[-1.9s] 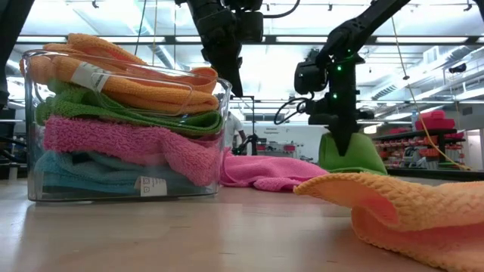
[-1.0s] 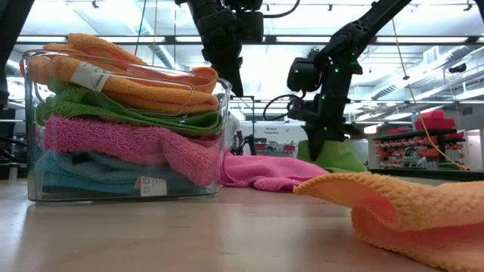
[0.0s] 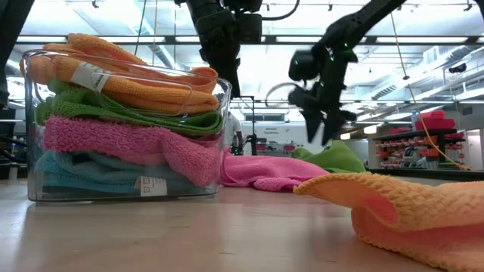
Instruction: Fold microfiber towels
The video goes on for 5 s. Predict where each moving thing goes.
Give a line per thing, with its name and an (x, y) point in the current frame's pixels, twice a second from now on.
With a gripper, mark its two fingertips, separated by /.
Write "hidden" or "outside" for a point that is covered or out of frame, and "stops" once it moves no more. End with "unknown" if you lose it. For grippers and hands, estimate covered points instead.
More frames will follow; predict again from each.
robot's left gripper: (238, 98)/(238, 94) (236, 98)/(235, 95) (237, 98)/(237, 95) (238, 98)/(238, 94) (232, 84)/(232, 80) (230, 84)/(230, 80) stops
robot's right gripper: (309, 141)/(323, 145) (333, 143)/(345, 146) (334, 138)/(343, 145) (308, 123)/(314, 126) (292, 144)/(297, 146) (284, 135)/(290, 134) (295, 156)/(299, 157) (289, 133)/(292, 135) (298, 154)/(302, 156) (308, 165)/(308, 163) (312, 172)/(311, 166)

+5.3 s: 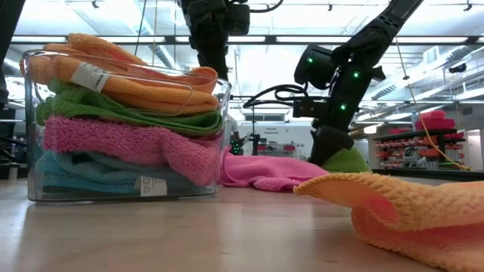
green microfiber towel: (339, 162) (344, 158) (350, 155) (355, 147) (379, 121) (418, 94) (384, 151) (382, 154) (382, 160) (389, 166) (389, 169)
robot's right gripper: (311, 169)/(311, 168) (305, 150)/(305, 150) (327, 135)/(327, 134) (344, 140)/(345, 140) (341, 77)/(341, 78) (363, 46)/(363, 47) (349, 132)/(349, 132) (340, 127)/(340, 127) (357, 141)/(357, 141) (390, 161)/(385, 163) (370, 138)/(361, 144)

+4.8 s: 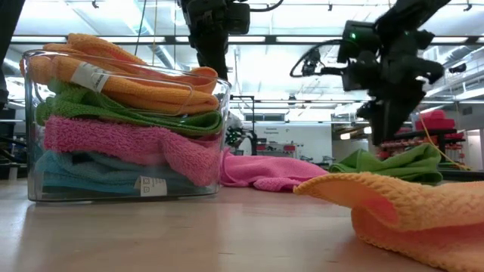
green microfiber towel: (389, 168) (389, 169) (389, 169) (389, 169) (389, 169) (389, 169) (389, 169) (384, 168) (378, 166) (361, 144) (309, 62)
robot's left gripper: (226, 83)/(226, 82) (226, 83)/(226, 82) (226, 83)/(226, 82) (226, 83)/(226, 82) (227, 82)/(227, 82) (228, 82)/(228, 82) (228, 82)/(228, 81) (227, 83)/(227, 82) (212, 86)/(212, 85) (206, 64)/(206, 64) (200, 37)/(200, 36)
robot's right gripper: (390, 138)/(378, 146) (360, 157)/(353, 158) (348, 142)/(342, 144) (355, 160)/(347, 162) (356, 141)/(357, 148) (373, 159)/(374, 169) (392, 167)/(387, 181) (382, 172)/(374, 183) (373, 170)/(372, 171) (363, 132)/(363, 133) (310, 55)/(310, 57)

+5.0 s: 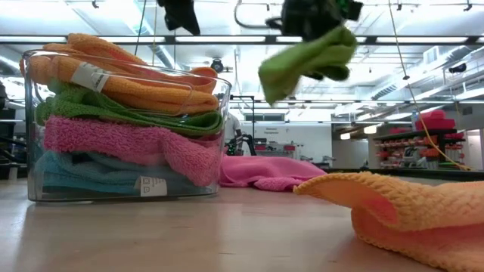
green microfiber towel: (309, 62) (231, 4) (147, 4) (136, 19) (144, 55) (139, 63) stops
pink microfiber towel: (268, 173) (268, 173) (268, 173) (268, 173) (268, 173) (268, 173) (268, 173) (268, 173) (271, 172) (275, 171) (265, 151)
robot's left gripper: (200, 37)/(200, 36) outside outside outside outside outside outside outside outside outside outside
robot's right gripper: (310, 55)/(310, 57) outside outside outside (174, 67)/(171, 72) (179, 81)/(170, 93) (189, 55)/(180, 73) (222, 91)/(218, 101) (218, 152)/(214, 157) (239, 171)/(237, 173) (242, 104)/(242, 104)

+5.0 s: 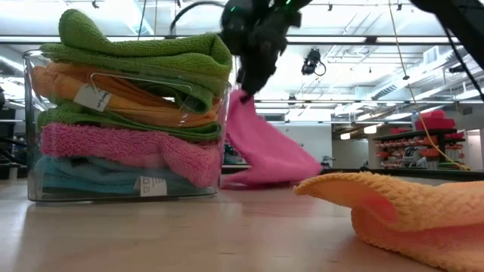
pink microfiber towel: (265, 151) (267, 139) (287, 142) (320, 155) (353, 168) (366, 174) (366, 174) (366, 174) (365, 174) (365, 174) (358, 172)
robot's left gripper: outside outside (190, 1)/(190, 0) (213, 36)/(213, 36) (249, 70)/(250, 69) (275, 105)/(275, 104) (304, 137)/(305, 139) (301, 162)/(298, 171) (300, 159)/(299, 167) (303, 162)/(302, 167) (294, 166)/(294, 166)
robot's right gripper: (242, 104)/(242, 104) (260, 58)/(260, 58) (308, 113)/(308, 114) (384, 143)/(383, 143) (425, 116)/(421, 123) (401, 101)/(401, 110) (379, 65)/(386, 76) (378, 62)/(386, 73) (376, 63)/(385, 73) (376, 63)/(384, 73) (377, 68)/(383, 77)

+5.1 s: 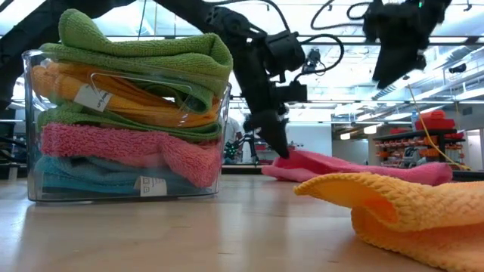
pink microfiber towel: (356, 171) (343, 165) (341, 165) (341, 146) (336, 130) (331, 135) (332, 144) (335, 152) (344, 156) (347, 159) (357, 161)
robot's left gripper: (289, 160)/(289, 160) (280, 142)/(280, 142) (277, 143)/(277, 143) (269, 114)/(269, 114) (284, 74)/(284, 74) (279, 58)/(280, 59) (279, 90)/(279, 90) (289, 107)/(289, 107) (285, 121)/(285, 121) (279, 136)/(279, 136) (280, 137)/(283, 138)
robot's right gripper: (376, 80)/(381, 88) (388, 145)/(380, 150) (410, 187)/(396, 184) (373, 110)/(372, 111) (348, 79)/(347, 79) (340, 70)/(340, 70) (378, 122)/(377, 122) (398, 120)/(398, 121) (392, 134)/(392, 134) (382, 133)/(382, 133) (378, 134)/(379, 134)

